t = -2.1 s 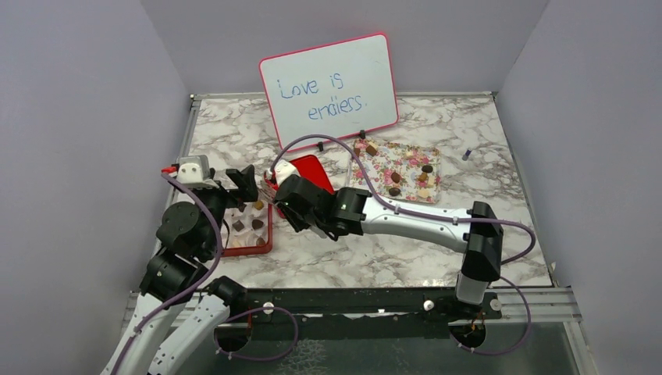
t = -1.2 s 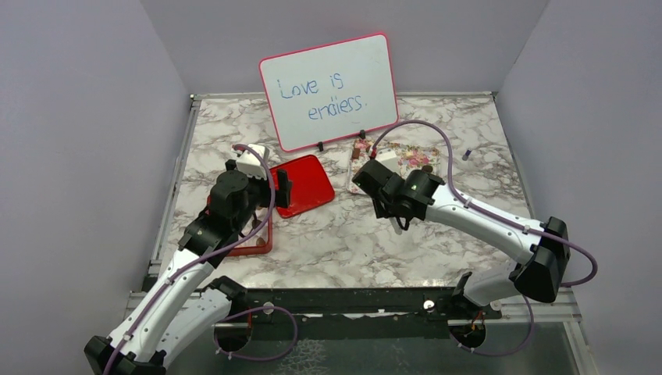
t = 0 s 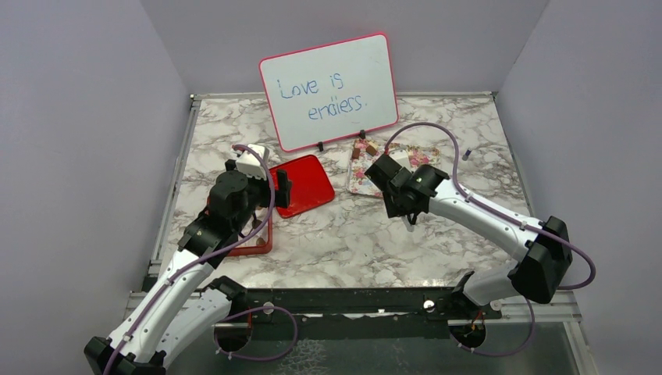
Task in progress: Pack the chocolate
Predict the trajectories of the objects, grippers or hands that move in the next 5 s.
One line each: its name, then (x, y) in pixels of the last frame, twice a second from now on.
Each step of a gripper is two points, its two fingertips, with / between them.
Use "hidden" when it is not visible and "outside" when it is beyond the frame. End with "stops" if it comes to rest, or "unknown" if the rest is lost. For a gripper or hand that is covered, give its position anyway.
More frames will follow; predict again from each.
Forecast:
metal tongs: (398, 196) (398, 197) (398, 197) (395, 193) (385, 188) (354, 180) (295, 198) (261, 210) (250, 211) (251, 214) (253, 215)
dark chocolate piece: hidden hidden hidden hidden (364, 159) (324, 158) (263, 181) hidden hidden hidden hidden
robot's left gripper: (259, 174)/(291, 181) (260, 174)/(291, 181) (259, 174)/(291, 180) (260, 174)/(291, 180) (251, 163)/(284, 168) (223, 155)/(260, 155) (208, 156)/(243, 154) (203, 164)/(236, 161) (196, 167)/(229, 163) (199, 168)/(232, 164) (202, 170)/(236, 166)
robot's right gripper: (396, 208)/(409, 205) (396, 209)/(409, 206) (398, 208)/(407, 206) (396, 203)/(406, 200) (386, 193)/(395, 191) (351, 185)/(359, 182) (291, 206)/(299, 200) (251, 217)/(258, 210) (245, 219)/(252, 211) (246, 219)/(253, 210) (248, 218)/(257, 209)

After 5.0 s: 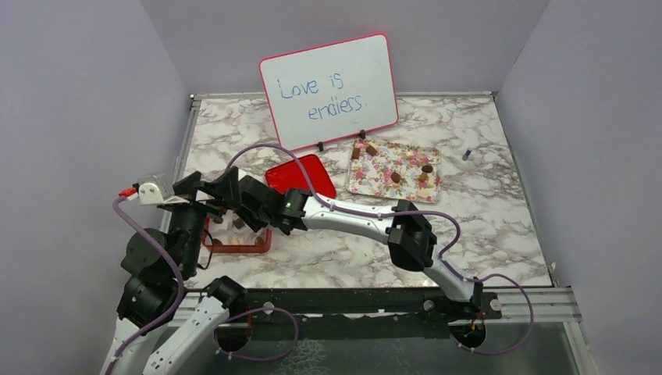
metal tongs: (253, 215) (271, 212) (321, 220) (353, 238) (353, 247) (352, 247) (355, 244) stops
robot's left gripper: (202, 170)/(236, 166) (212, 166)/(248, 163) (224, 169)/(259, 167) (230, 171)/(265, 170) (226, 171)/(261, 169) (219, 166)/(256, 165) (238, 165)/(273, 166) (244, 170)/(278, 171) (226, 171)/(261, 170) (213, 176)/(248, 172) (205, 178)/(241, 173)
robot's right gripper: (248, 219)/(257, 209) (264, 215)/(272, 207) (317, 222)/(326, 215) (353, 245)/(363, 238) (356, 256)/(365, 245) (357, 254)/(362, 239) (378, 254)/(381, 238) (363, 229)/(368, 216) (316, 194)/(323, 186) (306, 208)/(309, 197) (294, 218)/(293, 208)

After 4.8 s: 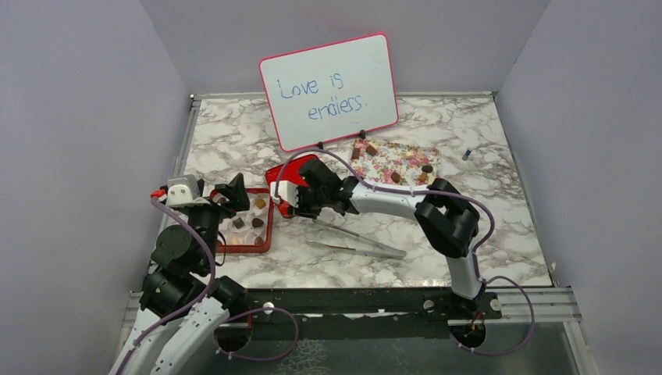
red square lid: (300, 185) (300, 185) (303, 185) (306, 178) (316, 180) (322, 177) (329, 176) (324, 184) (322, 191) (311, 196) (305, 201)
robot's left gripper: (205, 178)/(241, 172) (205, 178)/(240, 173) (213, 180)/(247, 176) (228, 177)/(263, 183) (272, 184)/(296, 209) (296, 190)/(306, 222) (307, 197)/(308, 226) (319, 200)/(317, 222) (325, 213)/(324, 216) (317, 207)/(318, 209) (311, 208)/(311, 211)
robot's right gripper: (296, 214)/(296, 204) (291, 218)/(290, 210) (286, 215)/(286, 215) (291, 207)/(291, 207) (303, 209)/(303, 209) (314, 205)/(314, 205) (322, 208)/(322, 208) (323, 215)/(323, 215) (323, 215)/(323, 215) (330, 215)/(328, 187) (337, 209)/(336, 185)

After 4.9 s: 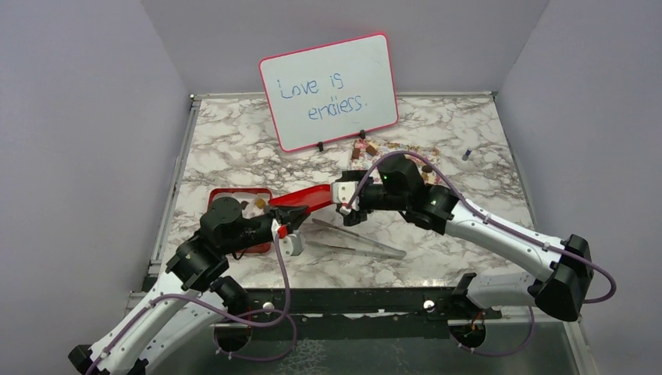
red square lid: (305, 200) (305, 206) (301, 187) (293, 176) (272, 180) (245, 195) (225, 209) (232, 212) (234, 212) (238, 213) (243, 214)
robot's left gripper: (311, 209)/(312, 211) (310, 207)/(311, 213) (280, 150)/(305, 181) (245, 123)/(283, 131) (199, 127)/(230, 112) (168, 142)/(190, 115) (162, 145)/(183, 118) (171, 156)/(190, 130) (178, 166)/(197, 142) (186, 173)/(202, 155) (193, 183)/(212, 163)
robot's right gripper: (336, 209)/(335, 182) (342, 206)/(342, 203) (332, 205)/(333, 202) (307, 196)/(308, 195) (285, 197)/(287, 197) (254, 204)/(255, 205) (240, 218)/(241, 219) (247, 223)/(248, 224) (249, 226)/(251, 227) (257, 226)/(259, 229) (269, 223)/(280, 230)

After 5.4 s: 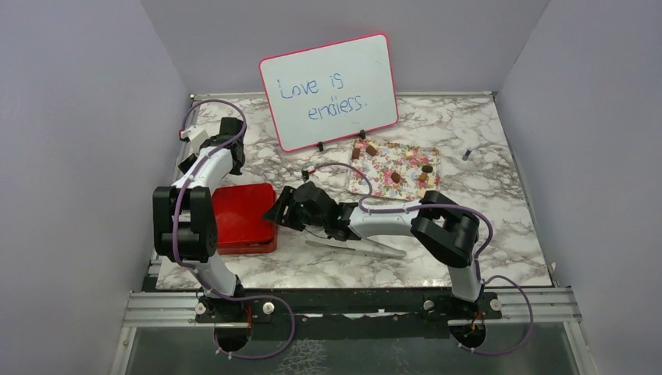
robot's left gripper: (194, 188)/(213, 169) (196, 189)/(215, 171) (205, 198)/(224, 181) (212, 192)/(229, 176) (200, 177)/(215, 159) (216, 188)/(217, 187) (228, 188)/(228, 188) (226, 177)/(226, 176) (225, 189)/(225, 189) (217, 179)/(217, 178) (219, 191)/(219, 191)
robot's right gripper: (263, 217)/(276, 221) (267, 228)/(279, 231) (272, 229)/(281, 231) (273, 227)/(281, 229) (280, 221)/(294, 221) (264, 186)/(264, 186) (270, 189)/(270, 189) (273, 192)/(273, 192) (268, 194)/(268, 194) (268, 217)/(268, 217) (277, 233)/(277, 233)

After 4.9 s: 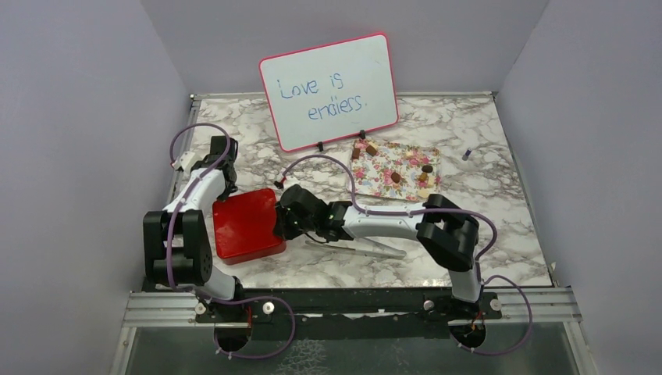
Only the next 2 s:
robot's left gripper: (219, 193)/(220, 193) (227, 186)/(233, 178) (256, 165)/(277, 156) (279, 164)/(305, 167) (294, 175)/(315, 187)
robot's right gripper: (274, 232)/(274, 232) (280, 235)/(280, 235) (309, 217)/(318, 214) (351, 214)/(379, 210) (365, 201)/(395, 198)

